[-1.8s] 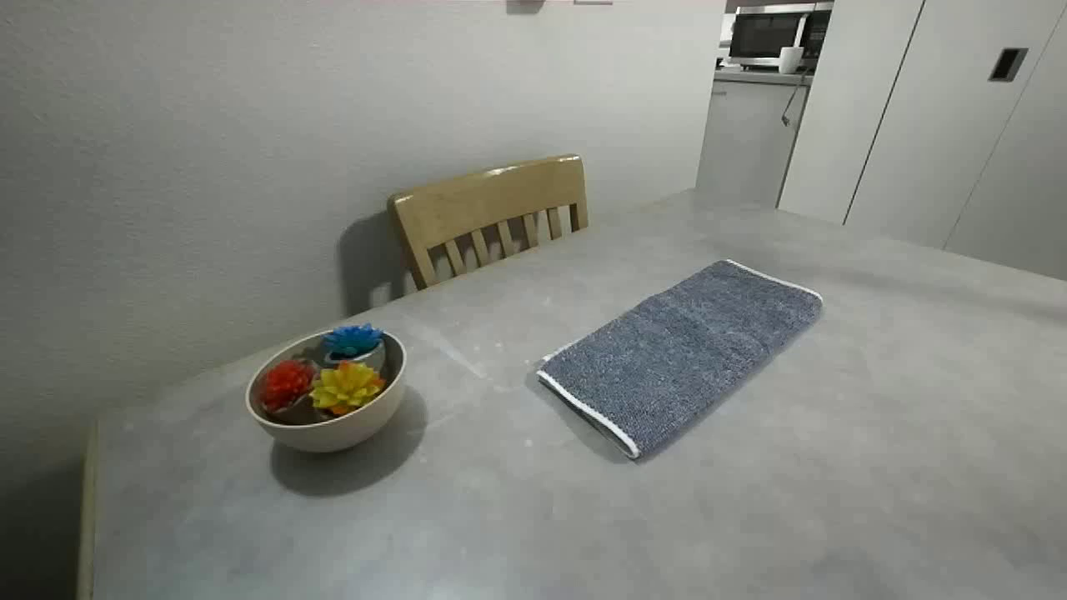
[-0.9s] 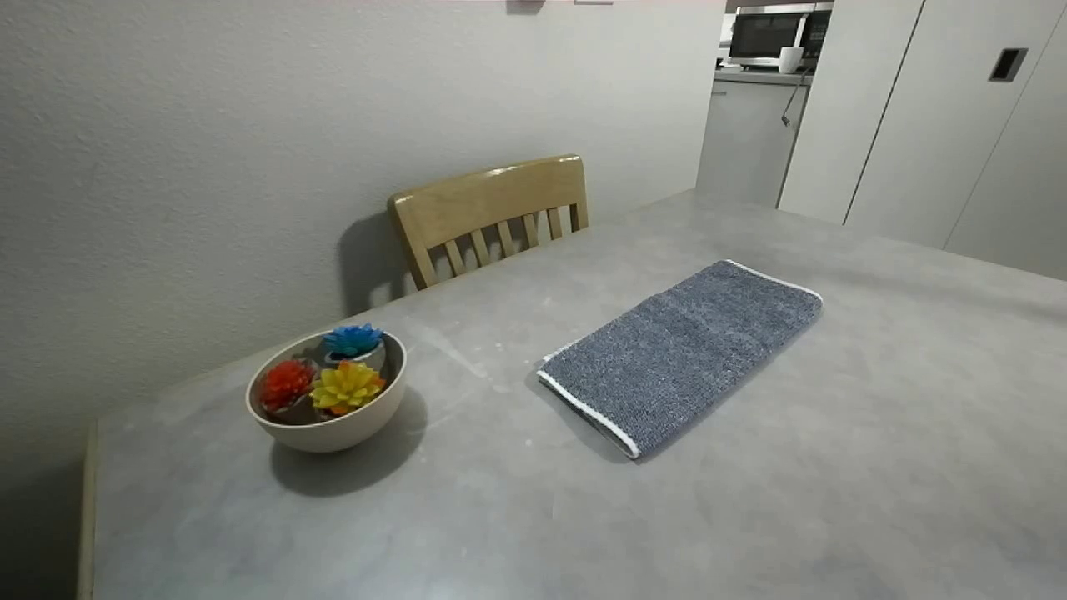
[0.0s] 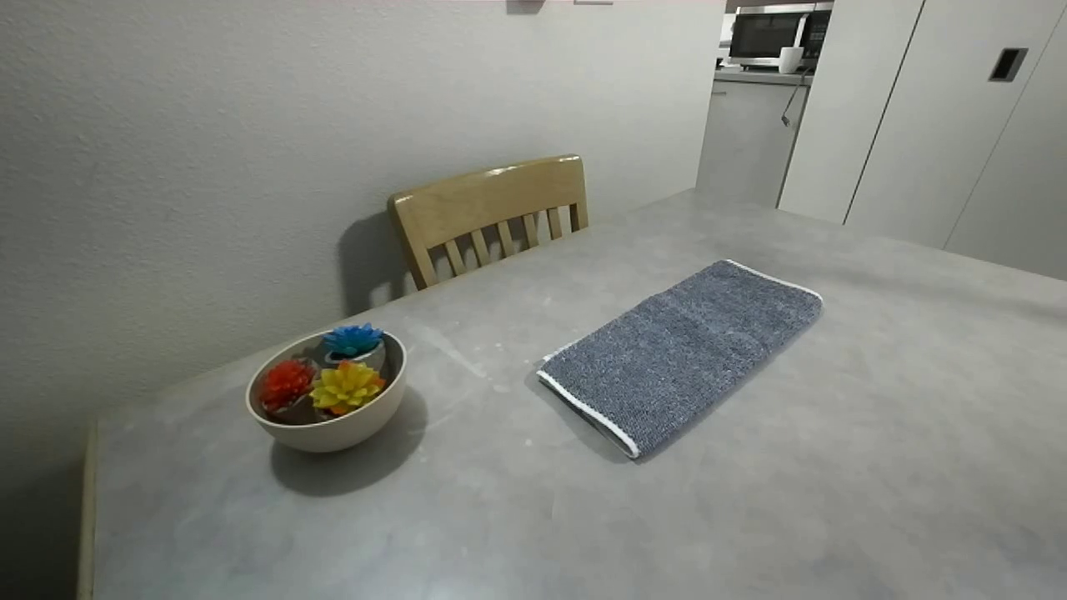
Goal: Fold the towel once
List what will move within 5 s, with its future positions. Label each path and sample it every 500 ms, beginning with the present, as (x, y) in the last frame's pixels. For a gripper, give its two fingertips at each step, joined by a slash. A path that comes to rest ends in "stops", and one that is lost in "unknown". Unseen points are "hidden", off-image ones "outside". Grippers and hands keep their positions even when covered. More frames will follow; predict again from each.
gripper: outside outside/(1029, 62) (1032, 78)/(973, 115) (1017, 70)/(961, 107) (921, 117)/(880, 172) (834, 132)/(799, 181) (692, 233)/(657, 263) (661, 274)/(619, 306) (664, 297)/(614, 332) (649, 337)/(592, 376) (644, 344)/(587, 385)

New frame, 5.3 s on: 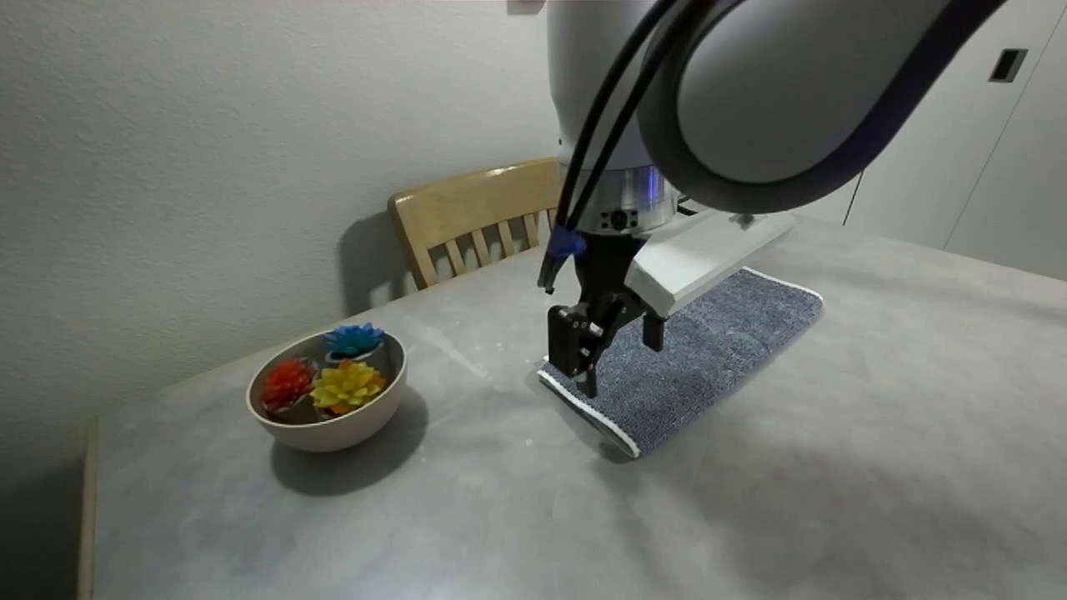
blue-gray striped towel: (684, 350) (684, 350) (684, 350) (684, 350) (684, 350) (684, 349) (680, 352) (672, 359) (675, 350) (687, 329) (709, 299)
gripper: (647, 347)/(589, 390) (634, 376)/(581, 428) (614, 368)/(565, 422) (611, 363)/(560, 415) (605, 374)/(561, 419) (589, 392)/(571, 409) (591, 388)/(587, 391) (579, 405)/(577, 409) (570, 386)/(568, 390) (609, 318)/(608, 323) (644, 257)/(643, 261)

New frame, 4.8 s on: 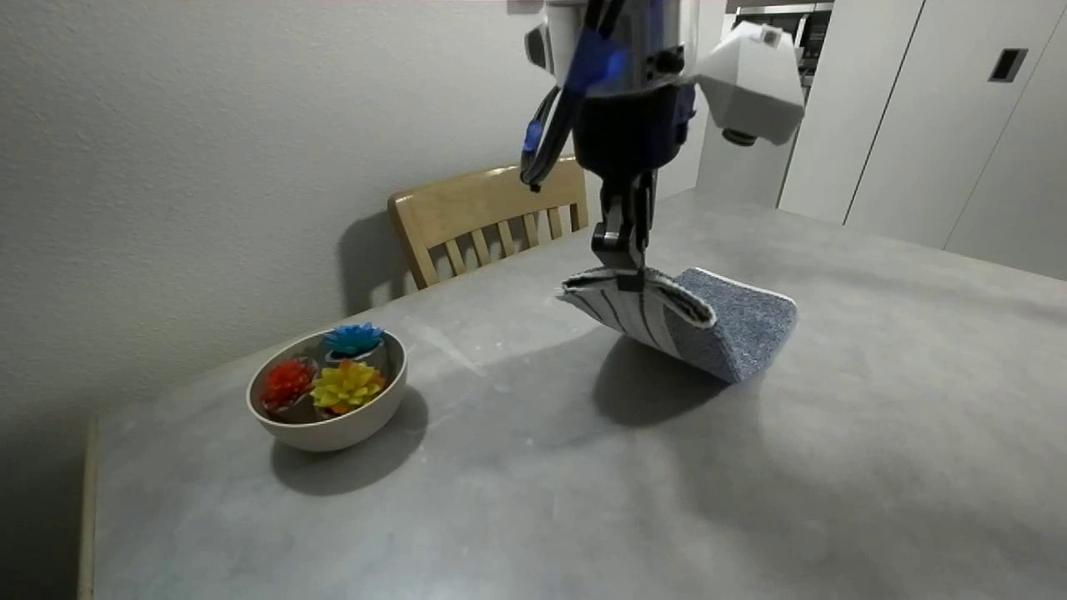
blue-gray striped towel: (694, 317) (733, 273) (772, 240) (809, 274) (814, 278) (827, 278) (824, 272) (825, 268) (821, 267) (810, 270) (811, 263)
gripper: (629, 281)/(628, 285) (683, 203)/(684, 206) (782, 133)/(784, 134) (829, 180)/(832, 180) (836, 194)/(841, 194) (853, 191)/(858, 190) (850, 181)/(856, 180) (856, 162)/(862, 160) (869, 194)/(873, 192) (814, 190)/(818, 189) (812, 178)/(817, 177)

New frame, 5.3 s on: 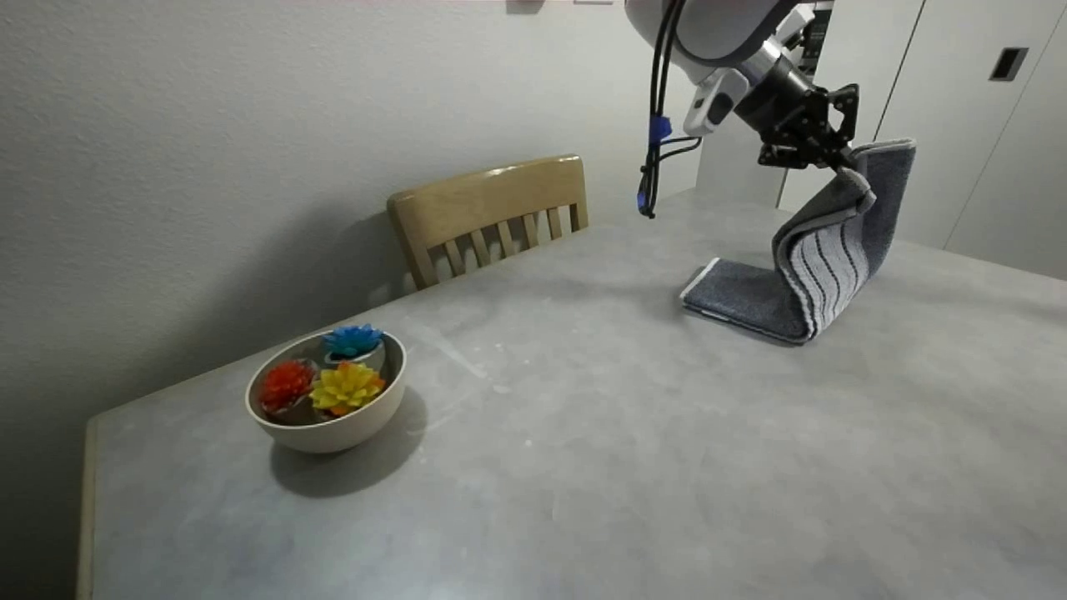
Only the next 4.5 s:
blue-gray striped towel: (812, 260) (810, 255) (808, 257) (804, 267) (800, 274) (795, 279) (787, 282) stops
gripper: (847, 171)/(851, 169) (871, 156)/(875, 152) (845, 165)/(849, 161) (821, 187)/(824, 183) (799, 220)/(802, 216) (769, 251)/(779, 240) (718, 260)/(755, 223) (707, 220)/(773, 184) (750, 165)/(837, 148) (768, 163)/(858, 158)

